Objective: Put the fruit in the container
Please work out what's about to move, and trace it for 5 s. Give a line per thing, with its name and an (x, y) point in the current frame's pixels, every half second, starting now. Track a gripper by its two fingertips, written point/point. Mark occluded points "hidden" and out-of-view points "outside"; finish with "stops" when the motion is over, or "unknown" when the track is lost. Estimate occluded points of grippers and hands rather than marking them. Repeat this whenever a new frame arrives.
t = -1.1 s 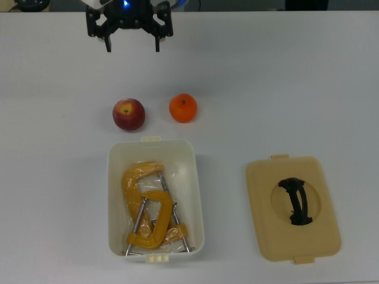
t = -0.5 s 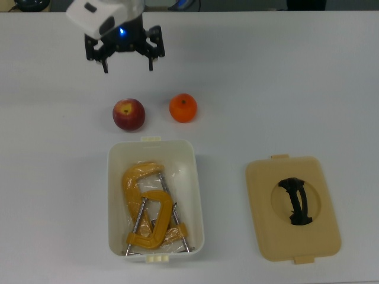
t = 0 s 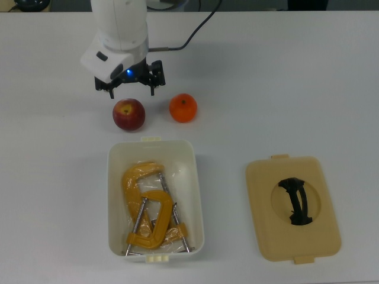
red apple: (129, 115) (129, 115) (130, 115) (133, 114) (136, 116) (138, 154) (141, 178) stops
gripper: (114, 96)/(151, 93) (110, 105)/(145, 101) (111, 112)/(145, 108) (118, 114)/(148, 110) (119, 104)/(154, 101) (117, 150)/(156, 150) (123, 110)/(164, 108) (159, 91)/(194, 84) (165, 98)/(197, 90) (163, 106)/(192, 98) (168, 107)/(191, 101)

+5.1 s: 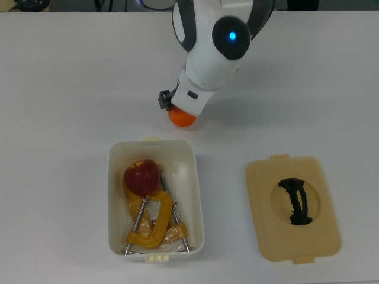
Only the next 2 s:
orange: (182, 112) (175, 115) (179, 181) (178, 177) (179, 178)
gripper: (169, 108)/(192, 102) (157, 110)/(187, 106) (140, 142)/(182, 143) (108, 84)/(150, 82) (104, 82)/(146, 80)

